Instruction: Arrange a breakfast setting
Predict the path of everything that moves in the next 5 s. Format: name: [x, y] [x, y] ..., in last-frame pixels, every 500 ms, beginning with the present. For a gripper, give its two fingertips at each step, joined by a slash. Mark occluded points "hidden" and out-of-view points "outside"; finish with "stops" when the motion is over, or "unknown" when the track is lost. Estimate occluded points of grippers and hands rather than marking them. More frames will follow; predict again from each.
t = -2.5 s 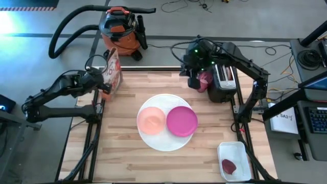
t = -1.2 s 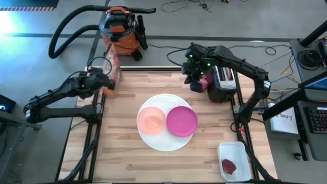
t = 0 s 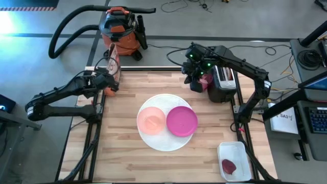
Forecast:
robot's left gripper: [107, 76]/[107, 76] [108, 79]/[108, 79] [106, 80]/[106, 80] [105, 79]/[105, 79] [102, 76]/[106, 77] [99, 71]/[104, 72] [105, 71]/[109, 74] [123, 77]/[124, 80] [124, 75]/[125, 78] [125, 75]/[126, 79] [125, 72]/[127, 76]
robot's right gripper: [184, 82]/[184, 82] [184, 82]/[184, 82] [184, 82]/[184, 82] [184, 82]/[184, 82] [183, 82]/[183, 82] [182, 81]/[182, 81] [182, 81]/[182, 81] [180, 80]/[180, 79] [173, 73]/[173, 73] [173, 75]/[173, 75] [181, 71]/[181, 71]

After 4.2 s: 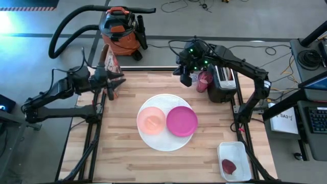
translucent pink cup: [204, 82] [204, 82] [204, 82] [204, 82] [204, 82] [204, 82] [204, 82] [204, 83] [198, 85] [180, 90] [176, 94]
robot's left gripper: [125, 75]/[126, 79] [126, 75]/[127, 79] [125, 72]/[127, 75] [124, 71]/[126, 75] [122, 71]/[124, 75] [121, 71]/[123, 75] [121, 71]/[123, 75] [119, 69]/[121, 73] stops
robot's right gripper: [173, 74]/[173, 74] [178, 72]/[178, 72] [184, 73]/[184, 73] [194, 79]/[196, 77] [197, 82]/[200, 79] [198, 82]/[201, 79] [199, 83]/[201, 81] [199, 85]/[199, 85] [193, 86]/[193, 86] [182, 92]/[182, 92] [178, 95]/[178, 95]

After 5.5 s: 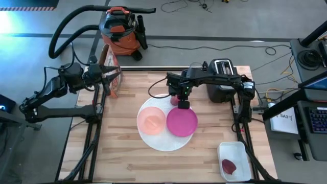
clear glass with black spoon: [195, 73] [195, 73] [195, 73] [195, 73] [195, 73] [195, 72] [195, 72] [192, 72] [183, 71] [174, 71] [169, 70]
robot's right gripper: [179, 98]/[179, 98] [178, 99]/[178, 97] [179, 94]/[179, 91] [188, 77]/[190, 74] [190, 74]/[193, 70] [191, 73]/[194, 69] [190, 71]/[193, 69] [192, 71]/[192, 71] [182, 75]/[182, 75] [172, 73]/[172, 73] [169, 73]/[169, 73]

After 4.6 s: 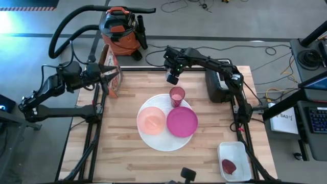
robot's left gripper: [118, 68]/[120, 72] [118, 68]/[119, 72] [118, 68]/[120, 72] [118, 69]/[119, 72] [118, 69]/[119, 73] [118, 69]/[119, 73] [118, 70]/[119, 74] [118, 70]/[119, 74] [118, 70]/[119, 74] [118, 70]/[119, 74] [123, 75]/[124, 79]
robot's right gripper: [172, 73]/[172, 73] [168, 73]/[168, 73] [171, 75]/[171, 75] [171, 76]/[171, 75] [171, 74]/[172, 73] [170, 75]/[170, 74] [168, 78]/[168, 77] [167, 76]/[167, 75] [169, 75]/[169, 74] [170, 72]/[171, 71] [178, 80]/[178, 79]

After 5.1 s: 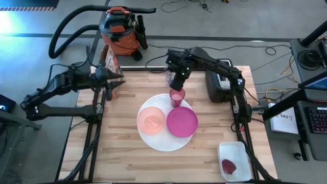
robot's left gripper: [124, 77]/[126, 81] [130, 81]/[131, 85] [133, 82]/[134, 86] [133, 86]/[134, 90] [137, 84]/[138, 88] [138, 84]/[139, 88] [138, 83]/[139, 87] [138, 83]/[139, 87] [138, 87]/[139, 90] [135, 94]/[137, 97] [117, 100]/[120, 102]
robot's right gripper: [177, 81]/[178, 80] [176, 90]/[176, 89] [177, 92]/[177, 91] [179, 94]/[179, 93] [186, 97]/[186, 95] [196, 98]/[196, 97] [205, 96]/[205, 95] stops

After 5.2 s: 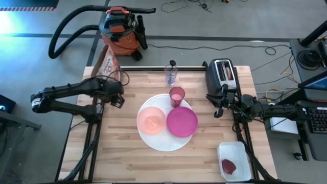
robot's left gripper: [111, 99]/[115, 101] [104, 98]/[112, 101] [100, 90]/[109, 91] [97, 90]/[108, 91] [100, 85]/[112, 86] [101, 85]/[112, 86] [101, 91]/[112, 92] [100, 86]/[112, 87] [100, 81]/[112, 81] [101, 80]/[109, 79] [106, 78]/[106, 78]

